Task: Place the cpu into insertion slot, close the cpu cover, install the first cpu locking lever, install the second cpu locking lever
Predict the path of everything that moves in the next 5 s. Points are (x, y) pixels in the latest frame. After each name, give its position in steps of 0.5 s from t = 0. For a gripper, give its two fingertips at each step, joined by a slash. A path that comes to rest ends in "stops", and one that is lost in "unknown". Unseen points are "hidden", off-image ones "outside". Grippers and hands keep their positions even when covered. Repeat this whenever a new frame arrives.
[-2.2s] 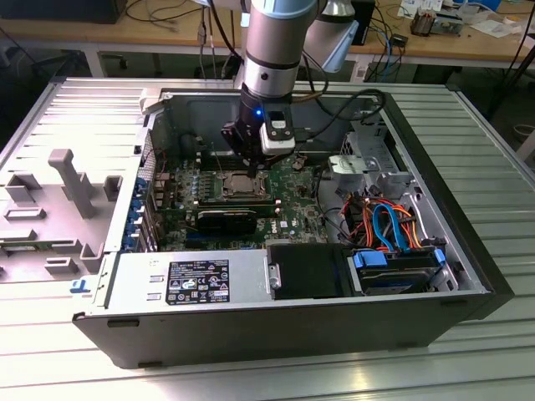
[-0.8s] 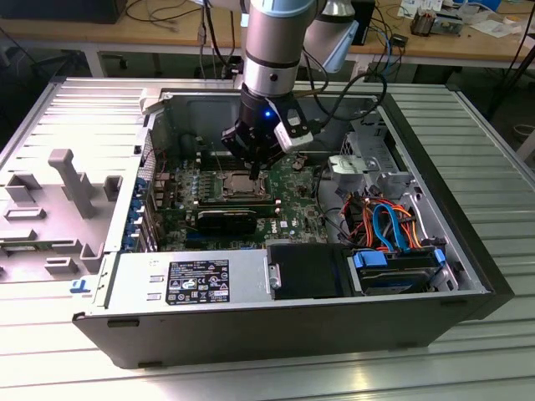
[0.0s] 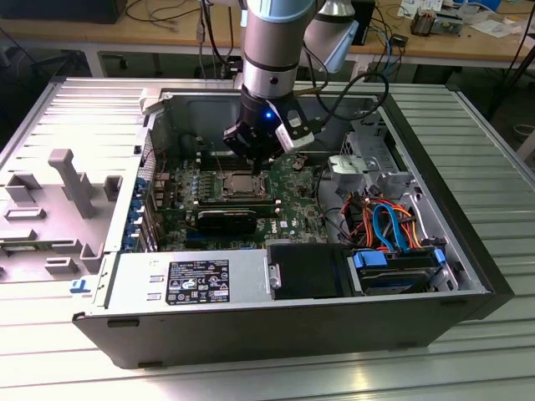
gripper: (256, 172)/(256, 172) (260, 172)/(260, 172) (260, 174)/(260, 174) (260, 173)/(260, 173) (260, 168)/(259, 168) (251, 168)/(251, 168) (241, 168)/(241, 168) (236, 168)/(235, 168) (231, 168)/(231, 168) (226, 168)/(226, 168) (223, 168)/(223, 168)

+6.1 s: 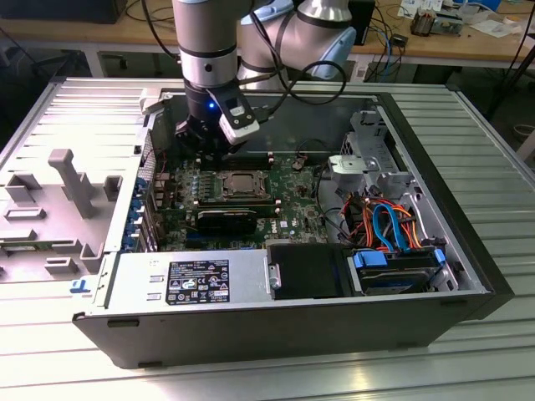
metal CPU locking lever: (217, 159) (217, 159) (217, 159) (217, 159) (217, 159) (217, 159) (217, 159) (219, 159) (223, 159) (227, 160) (231, 160)
gripper: (219, 168)/(219, 168) (216, 168)/(215, 168) (213, 167)/(212, 167) (212, 161)/(212, 161) (210, 158)/(210, 158) (208, 154)/(208, 154) (208, 151)/(208, 151) (209, 150)/(209, 150) (214, 150)/(213, 150) (219, 150)/(219, 150) (221, 150)/(220, 150)

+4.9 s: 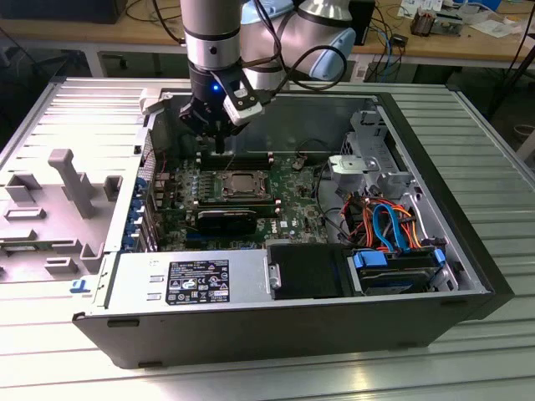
metal CPU locking lever: (231, 160) (231, 160) (231, 160) (231, 160) (232, 160) (232, 160) (232, 160) (234, 161) (237, 163) (239, 164) (241, 165)
gripper: (221, 150)/(220, 150) (221, 153)/(221, 153) (221, 156)/(221, 156) (221, 158)/(221, 158) (222, 158)/(222, 158) (223, 159)/(223, 159) (223, 160)/(223, 160) (225, 162)/(224, 162) (229, 163)/(228, 163) (232, 164)/(232, 164) (235, 165)/(235, 165)

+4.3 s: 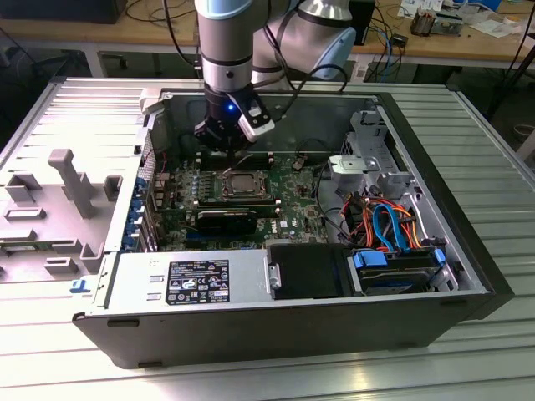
metal CPU locking lever: (238, 164) (240, 165) (241, 167) (242, 170) (243, 170) stops
gripper: (231, 164)/(231, 164) (234, 164)/(233, 164) (237, 165)/(237, 165) (241, 166)/(241, 166) (244, 167)/(244, 167) (246, 168)/(246, 168) (247, 168)/(247, 168) (248, 169)/(248, 169) (249, 170)/(249, 170) (252, 170)/(252, 171) (254, 170)/(254, 170)

